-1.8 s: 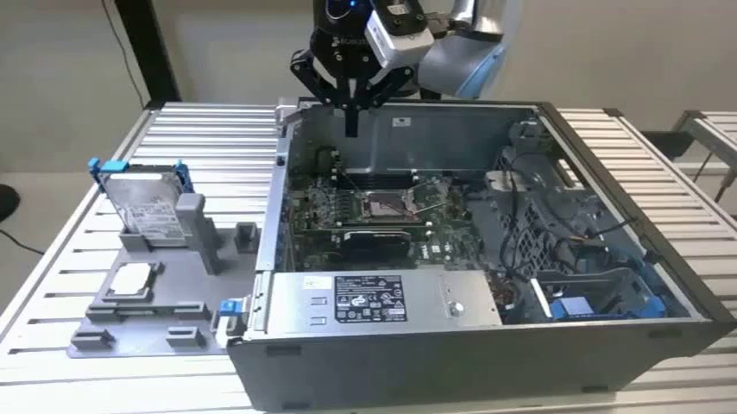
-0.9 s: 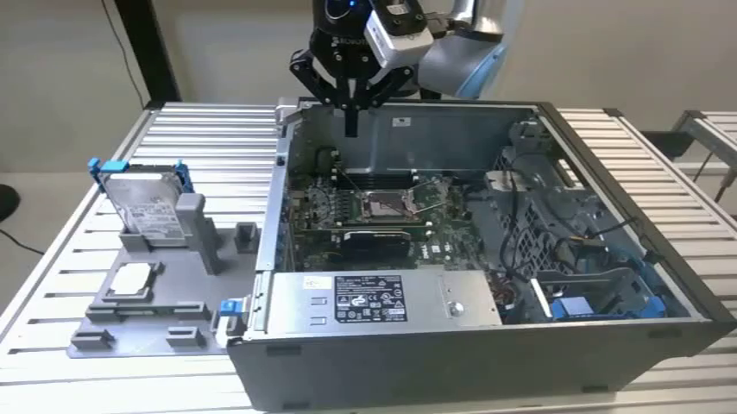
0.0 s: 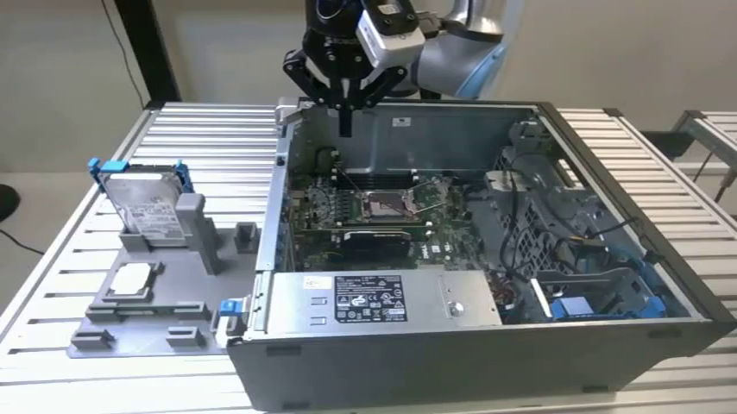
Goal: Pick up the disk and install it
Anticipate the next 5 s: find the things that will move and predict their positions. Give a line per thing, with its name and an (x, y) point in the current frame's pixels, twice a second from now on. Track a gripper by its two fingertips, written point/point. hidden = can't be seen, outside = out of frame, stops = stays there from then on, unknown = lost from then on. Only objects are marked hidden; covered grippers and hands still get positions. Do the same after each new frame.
gripper: (349, 132)/(349, 132) (340, 132)/(340, 132) (330, 132)/(330, 132) (322, 131)/(322, 131) (315, 130)/(315, 130) (308, 128)/(308, 128) (301, 127)/(301, 127) (292, 126)/(292, 126) (283, 125)/(283, 125) (275, 124)/(275, 124) (263, 124)/(263, 124)

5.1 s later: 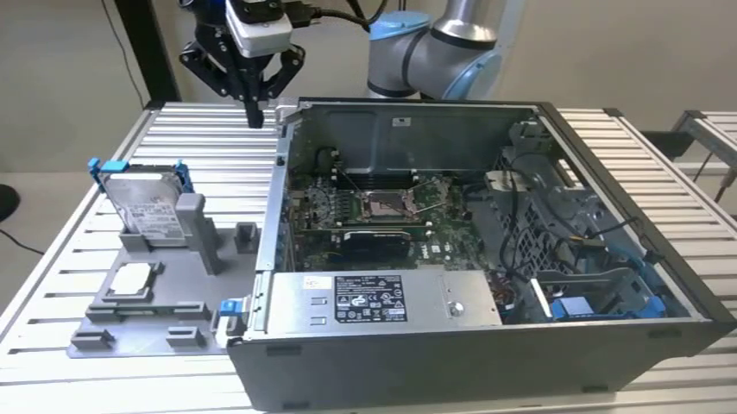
gripper: (260, 124)/(260, 124) (247, 124)/(247, 124) (236, 124)/(236, 124) (224, 124)/(224, 124) (212, 124)/(212, 124) (198, 124)/(198, 124) (185, 124)/(185, 124) (174, 124)/(174, 124) (162, 124)/(162, 124) (150, 124)/(150, 124) (136, 124)/(136, 124)

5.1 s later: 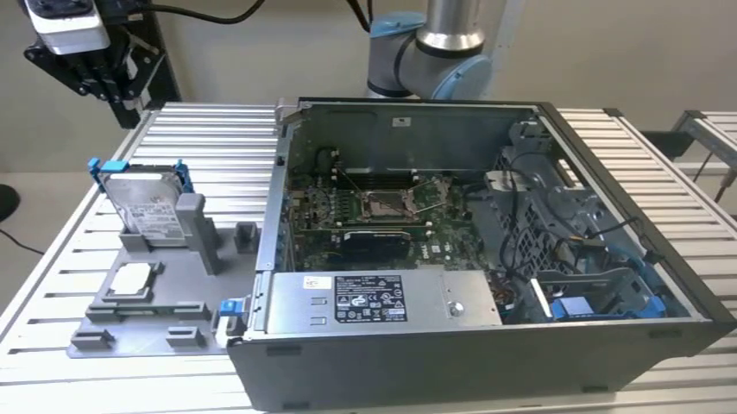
gripper: (133, 124)/(133, 124) (121, 124)/(121, 124) (110, 124)/(110, 124) (103, 125)/(103, 125) (98, 125)/(98, 125) stops

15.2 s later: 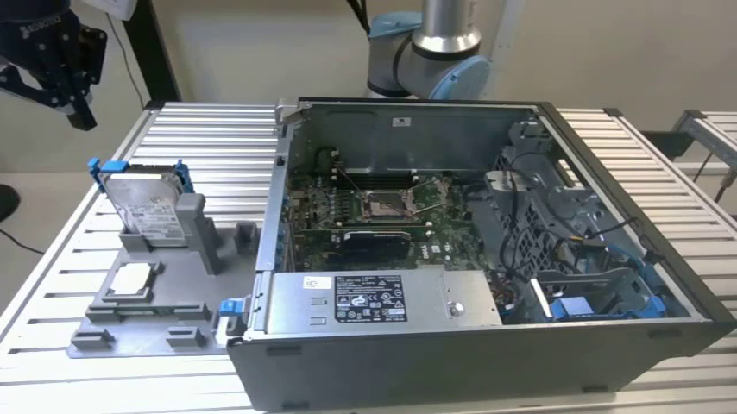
gripper: (86, 126)/(86, 126) (86, 126)/(86, 126) (87, 126)/(87, 126) (87, 127)/(87, 127) (87, 127)/(87, 127) (87, 127)/(87, 127) (87, 128)/(87, 128) (87, 128)/(87, 128) (87, 128)/(87, 128) (97, 97)/(65, 141) (97, 97)/(65, 141)

